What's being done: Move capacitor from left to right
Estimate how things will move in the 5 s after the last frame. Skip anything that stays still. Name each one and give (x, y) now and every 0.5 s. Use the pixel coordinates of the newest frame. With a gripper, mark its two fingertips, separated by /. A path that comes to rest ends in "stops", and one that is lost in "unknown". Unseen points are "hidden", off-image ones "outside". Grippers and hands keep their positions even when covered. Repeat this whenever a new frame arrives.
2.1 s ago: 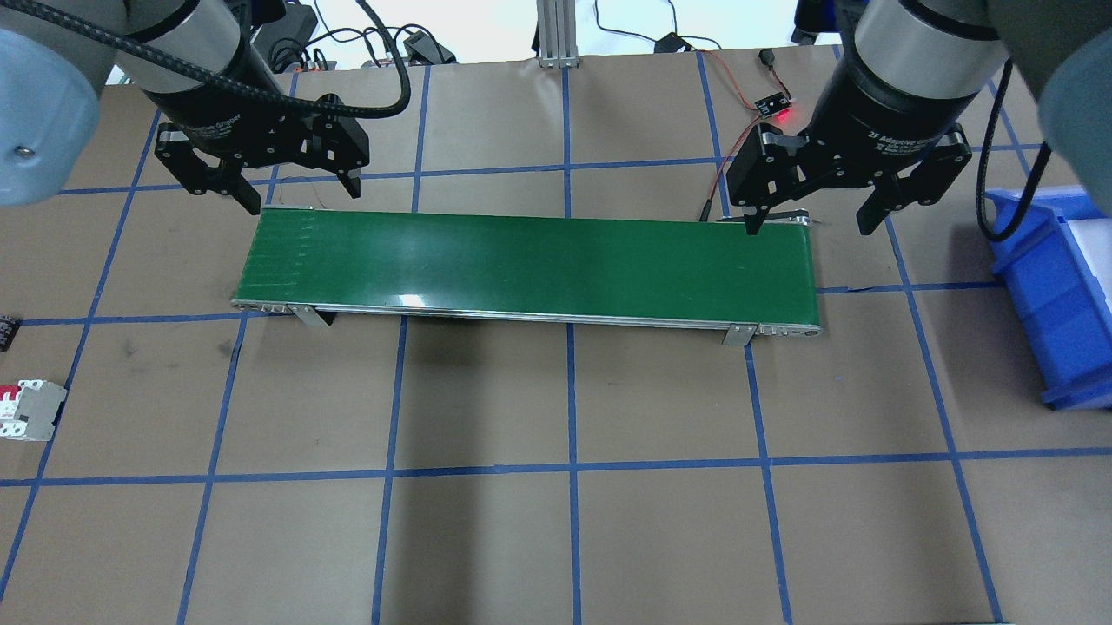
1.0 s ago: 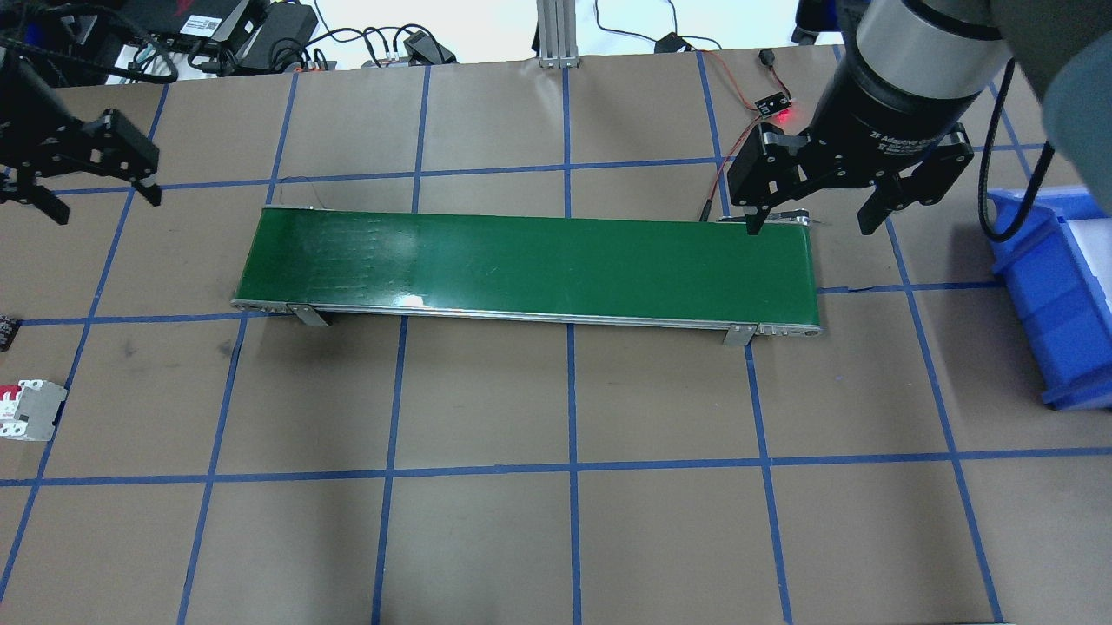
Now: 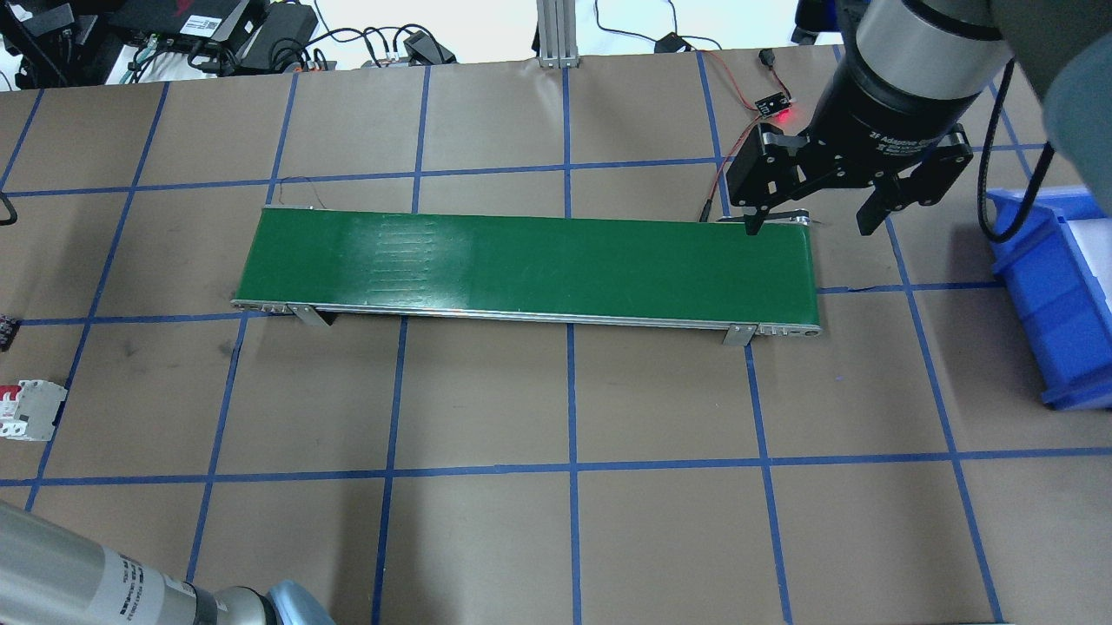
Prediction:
black cylindrical capacitor: (5, 332) (5, 332) (5, 332) (5, 332) (5, 332) (5, 332) (3, 332) hidden hidden hidden (257, 242)
robot's left gripper: outside outside outside/(14, 330) outside/(17, 329) outside/(18, 329) outside/(11, 328) outside/(4, 328) outside (21, 232)/(42, 234) (181, 205)/(201, 206) (249, 232)/(269, 232)

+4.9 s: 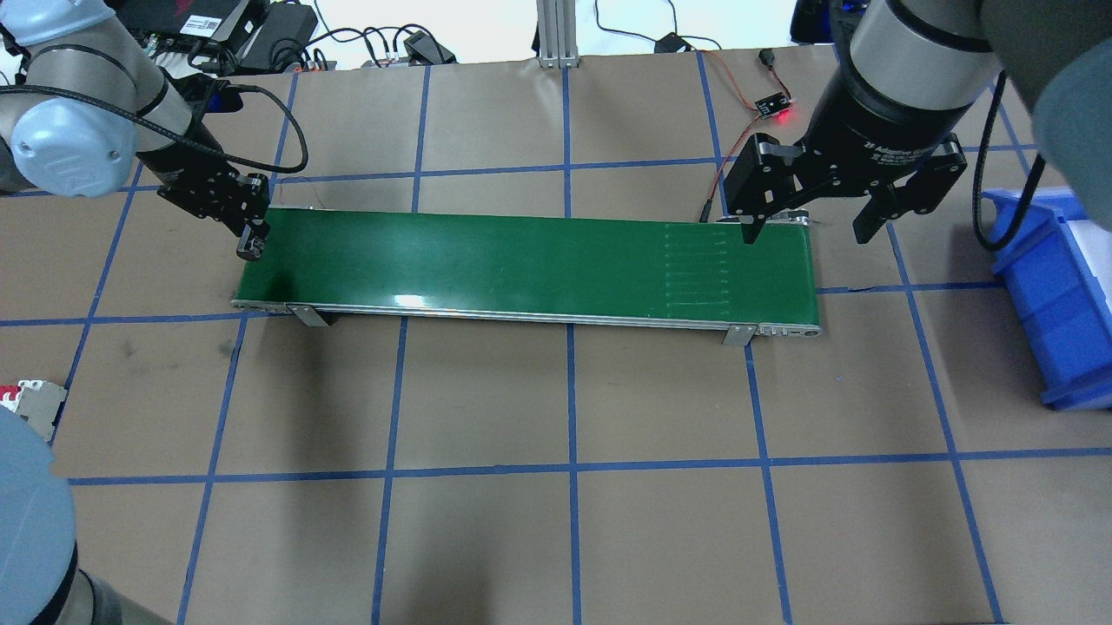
black cylindrical capacitor: (252, 241) (287, 243) (305, 247) (333, 246) (360, 250) (386, 250) (416, 250) (448, 250) (479, 251) (501, 252) (539, 253)
robot's left gripper: (244, 232)/(263, 232) (280, 235)/(299, 235) (292, 237)/(311, 237) (301, 218)/(350, 214) (271, 234)/(344, 225) (253, 230)/(338, 222) (243, 223)/(331, 216) (241, 214)/(330, 206) stops
robot's right gripper: (749, 236)/(853, 235) (749, 236)/(853, 235) (749, 236)/(853, 235) (749, 236)/(853, 235) (753, 236)/(856, 235) (783, 251)/(882, 244) (750, 253)/(828, 251) (734, 245)/(795, 251) (728, 247)/(785, 252) stops

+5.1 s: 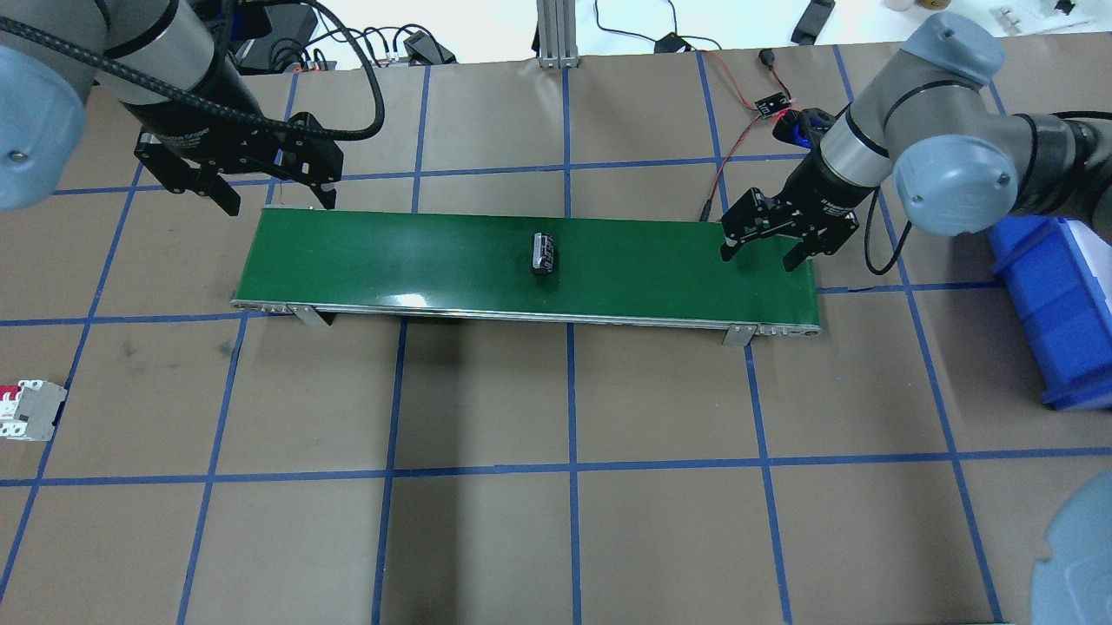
black cylindrical capacitor: (544, 254) (573, 254) (602, 255) (636, 257) (668, 258) (700, 259) (730, 262) (747, 265) (829, 240) (924, 209) (1044, 186)
robot's right gripper: (729, 252)/(787, 261) (724, 245)/(780, 254) (721, 249)/(777, 258) (722, 250)/(778, 259) (722, 250)/(778, 258) (718, 254)/(773, 263) (717, 255)/(769, 264) (730, 262)/(766, 266) (749, 259)/(770, 261) (839, 211)/(862, 209) (1060, 186)/(1084, 176)

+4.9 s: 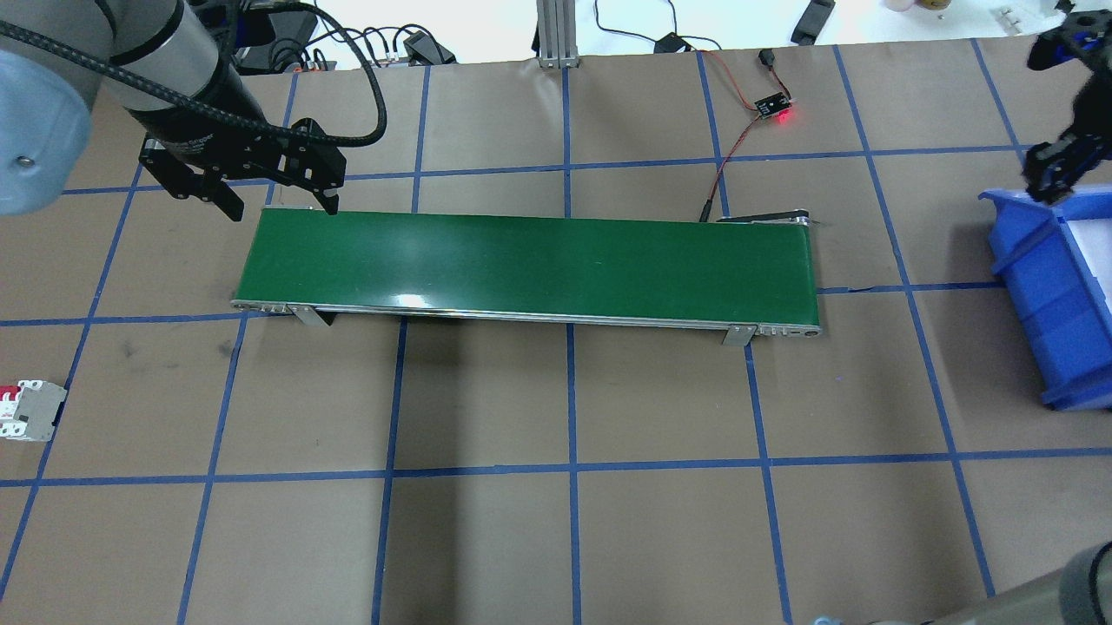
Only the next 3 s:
black cylindrical capacitor: (1044, 186) hidden (1100, 259) (1096, 260) stops
robot's right gripper: (1034, 187)/(1058, 177) outside (1109, 260)/outside (1098, 240)/outside (1009, 200)/(1077, 162) (830, 216)/(913, 186) (760, 244)/(849, 219)

